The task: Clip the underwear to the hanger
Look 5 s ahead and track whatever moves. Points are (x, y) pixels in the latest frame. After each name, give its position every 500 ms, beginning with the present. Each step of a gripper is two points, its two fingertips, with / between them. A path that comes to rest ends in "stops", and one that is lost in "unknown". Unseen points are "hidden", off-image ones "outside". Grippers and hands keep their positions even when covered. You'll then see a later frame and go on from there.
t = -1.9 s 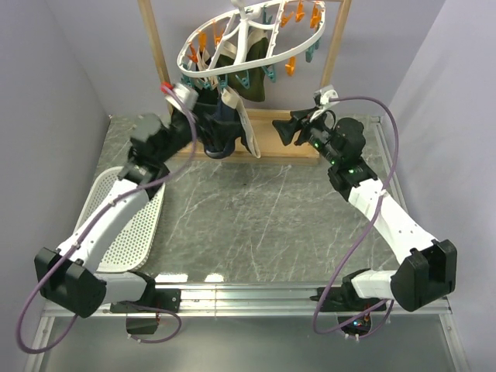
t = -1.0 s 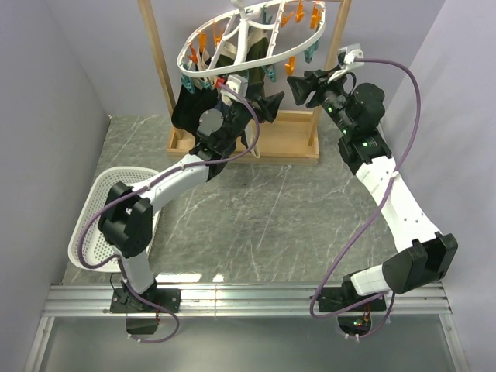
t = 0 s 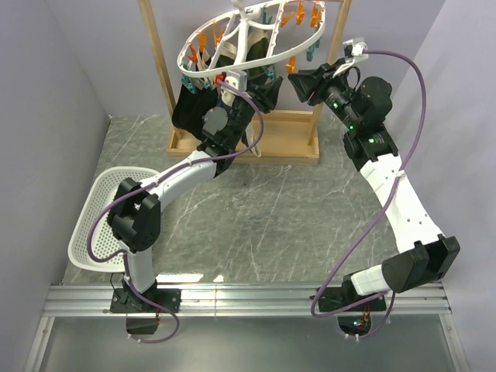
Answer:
robot's left gripper: (270, 74)/(281, 78) (274, 76)/(280, 78) (273, 77)/(277, 78) (272, 78)/(277, 80) (272, 80)/(276, 82) (273, 86)/(286, 93) (265, 81)/(276, 85) (273, 76)/(276, 77) (272, 77)/(275, 79) (270, 78)/(276, 81) (262, 101)/(275, 119)
robot's right gripper: (289, 74)/(297, 71) (271, 68)/(276, 65) (268, 74)/(278, 71) (261, 75)/(274, 71) (259, 70)/(270, 67) (262, 65)/(269, 63) (264, 65)/(270, 64) (264, 66)/(269, 65) (262, 67)/(273, 66) (264, 68)/(270, 68) (267, 66)/(273, 66)

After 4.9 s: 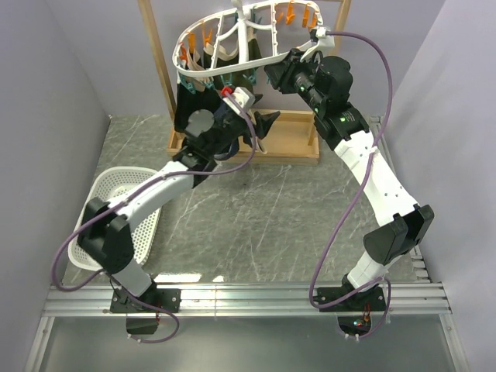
robot's left gripper: (263, 97)/(279, 112) (268, 133)/(268, 155) (272, 132)/(264, 152) (267, 134)/(257, 153) (264, 133)/(253, 151) (258, 138)/(257, 138) (264, 139)/(264, 139) (257, 118)/(257, 118) (250, 104)/(250, 104) (252, 94)/(252, 94) (257, 96)/(257, 96)

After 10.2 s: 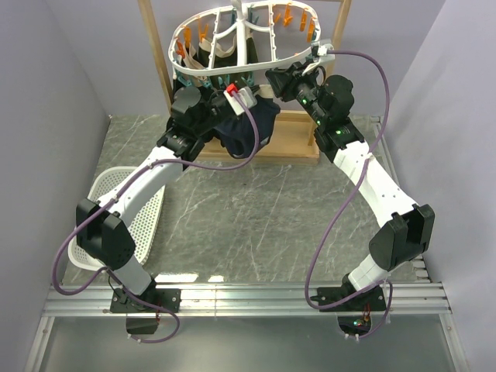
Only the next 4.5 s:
navy underwear with beige waistband: (247, 120) (248, 118) (248, 117) (248, 115) (247, 114) (248, 113) (249, 113) (257, 113) stops
robot's left gripper: (259, 88)/(259, 88) (262, 86)/(262, 86) (259, 79)/(259, 79) (259, 78)/(259, 78) (259, 77)/(259, 77) (259, 73)/(259, 73) (262, 76)/(262, 76) (259, 81)/(269, 97) (250, 103)/(266, 129) (197, 135)/(220, 142)
robot's right gripper: (268, 72)/(274, 70) (268, 72)/(273, 70) (268, 72)/(273, 70) (268, 70)/(274, 68) (268, 68)/(274, 66) (267, 67)/(277, 64) (268, 65)/(286, 63) (277, 70)/(297, 67) (284, 92)/(304, 82) (292, 149)/(314, 139)

